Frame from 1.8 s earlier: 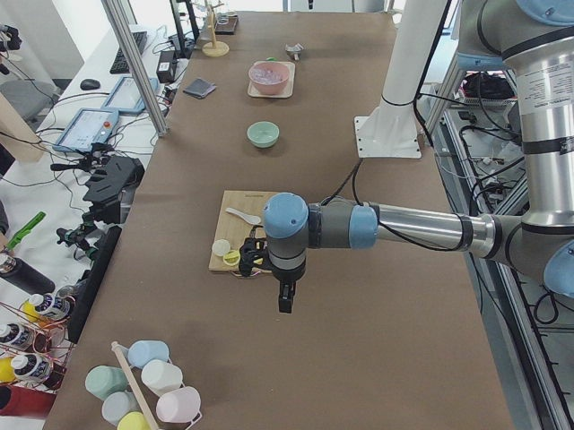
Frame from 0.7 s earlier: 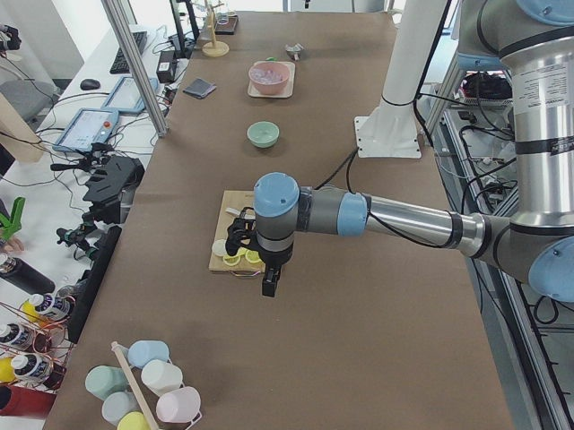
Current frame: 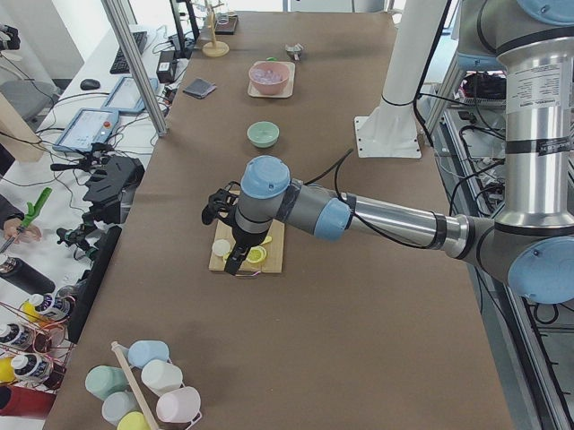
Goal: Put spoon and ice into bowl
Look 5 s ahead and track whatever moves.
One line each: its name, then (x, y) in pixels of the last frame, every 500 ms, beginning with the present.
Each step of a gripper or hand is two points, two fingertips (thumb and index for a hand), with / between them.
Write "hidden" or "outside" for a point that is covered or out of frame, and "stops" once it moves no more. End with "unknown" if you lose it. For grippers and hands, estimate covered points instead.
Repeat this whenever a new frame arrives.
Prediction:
white spoon: hidden hidden (244, 216) (244, 216) (244, 216) (244, 216) (244, 216) (244, 216) (244, 214) (243, 209) (249, 182)
human hand: (32, 229)/(40, 239) (27, 232)/(35, 242) (21, 234)/(29, 246) (19, 235)/(27, 247) (18, 235)/(26, 247) (17, 235)/(24, 247) (16, 235)/(23, 248) (16, 235)/(20, 248) stops
robot's left gripper: (234, 271)/(250, 244) (229, 252)/(247, 226) (217, 225)/(237, 204) (220, 217)/(238, 198) (226, 211)/(241, 194) (228, 219)/(239, 206) (232, 219)/(241, 210) (233, 220)/(241, 211) (235, 219)/(240, 214) (237, 207)/(238, 207) (242, 172)/(243, 171)
robot's right gripper: (297, 1)/outside outside (284, 17)/(275, 9) (281, 37)/(275, 29) (276, 51)/(273, 40) (276, 56)/(273, 44) stops

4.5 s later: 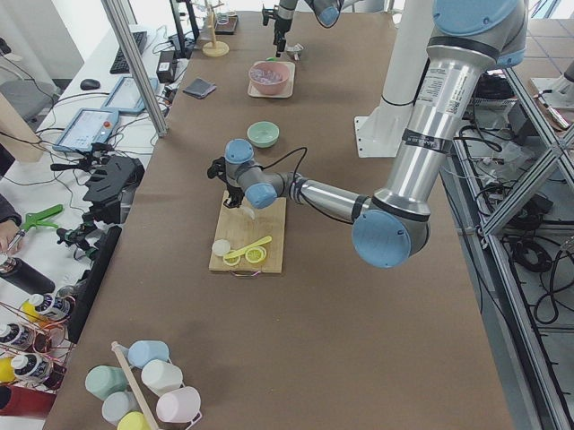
white spoon: (243, 209) (250, 180) (257, 152) (261, 131) (259, 132) stops
robot's left gripper: (237, 206)/(237, 205) (243, 169)/(244, 168) (261, 135)/(261, 134) (262, 126)/(263, 125) (250, 124)/(250, 123) (249, 131)/(250, 128) (248, 136)/(253, 118) (221, 168)/(231, 149) (191, 216)/(210, 196) (186, 232)/(208, 213) (188, 236)/(209, 216)
robot's right gripper: (276, 57)/(274, 46) (276, 58)/(274, 47) (276, 60)/(274, 48) (276, 60)/(274, 49) (276, 61)/(274, 49) (276, 62)/(274, 51) (274, 65)/(274, 54) (268, 68)/(271, 58) (261, 71)/(267, 61) (256, 78)/(264, 70) (258, 80)/(263, 74)

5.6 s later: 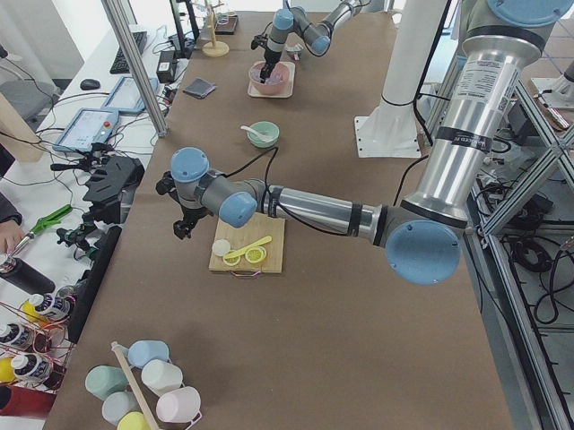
clear ice cube: (264, 80) (264, 81) (264, 82) (261, 84) (260, 88) (263, 107) (263, 118) (262, 126) (263, 132) (264, 138) (264, 139)
robot's left gripper: (188, 236)/(210, 216) (188, 236)/(210, 216) (188, 236)/(210, 216) (188, 236)/(210, 216) (189, 237)/(210, 217) (191, 240)/(212, 220) (192, 242)/(213, 222) (192, 243)/(213, 223) (194, 246)/(214, 225) (195, 258)/(214, 235) (239, 305)/(253, 278)
robot's right gripper: (261, 83)/(266, 78) (262, 84)/(265, 79) (263, 82)/(264, 80) (260, 78)/(262, 76) (259, 87)/(260, 85) (262, 108)/(264, 105) (261, 121)/(262, 118) (260, 128)/(261, 124) (260, 130)/(266, 121) (259, 116)/(265, 106) (255, 91)/(260, 82)

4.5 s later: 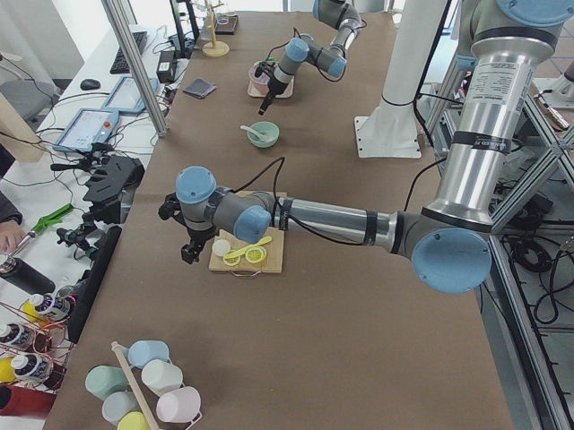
human hand: (24, 234)/(20, 245) (28, 231)/(25, 243) (33, 229)/(30, 241) (37, 227)/(35, 238) stops
robot's left gripper: (197, 261)/(216, 237) (242, 308)/(256, 281) (263, 309)/(273, 280) (268, 305)/(279, 276) (267, 306)/(278, 277) (270, 307)/(280, 279) (271, 309)/(281, 280) (268, 303)/(279, 274) (271, 305)/(281, 277) (275, 310)/(285, 280) (275, 310)/(285, 281)
robot's right gripper: (259, 114)/(265, 104) (255, 89)/(260, 80) (255, 66)/(257, 58) (266, 37)/(265, 28) (291, 10)/(289, 1) (310, 1)/outside (310, 2)/outside (296, 3)/outside (293, 9)/(292, 1) (294, 11)/(294, 4) (296, 13)/(295, 5)

